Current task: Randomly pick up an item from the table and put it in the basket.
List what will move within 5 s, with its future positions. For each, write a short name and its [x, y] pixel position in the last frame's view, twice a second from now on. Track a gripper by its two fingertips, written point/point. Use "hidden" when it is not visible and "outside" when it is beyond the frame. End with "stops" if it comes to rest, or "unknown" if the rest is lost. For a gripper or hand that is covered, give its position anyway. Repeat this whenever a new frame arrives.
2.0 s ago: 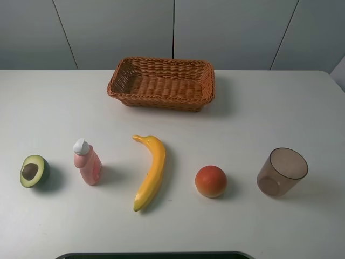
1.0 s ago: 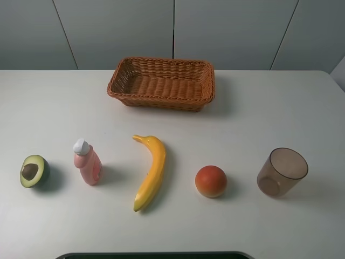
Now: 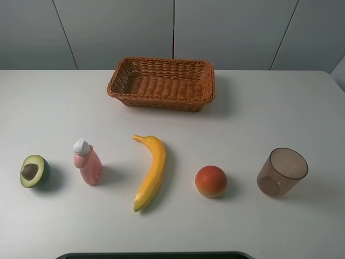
yellow banana: [153, 172] [153, 172] [153, 172] [153, 172] [153, 172] [153, 172] [153, 172] [153, 172] [152, 172] [148, 172] [150, 161]
black robot gripper: outside outside outside outside [235, 89]/[287, 89] [161, 141]/[210, 139] [140, 168]/[186, 165] [136, 177]/[179, 174] [135, 180]/[172, 178] [147, 181]/[164, 179] [148, 170]/[166, 167]

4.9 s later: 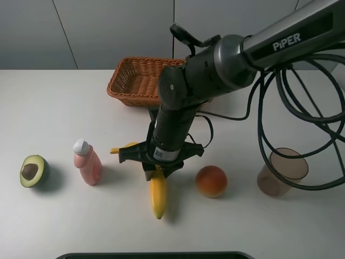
yellow banana: [149, 172] [156, 101] [168, 35] [151, 54] [153, 73] [158, 86] stops
black robot gripper: [148, 181]/[165, 179] [155, 110]/[174, 104] [173, 50]/[182, 42] [153, 76]/[159, 66] [152, 91]/[158, 81] [160, 94]/[163, 77] [165, 93]/[168, 73] outside outside outside outside

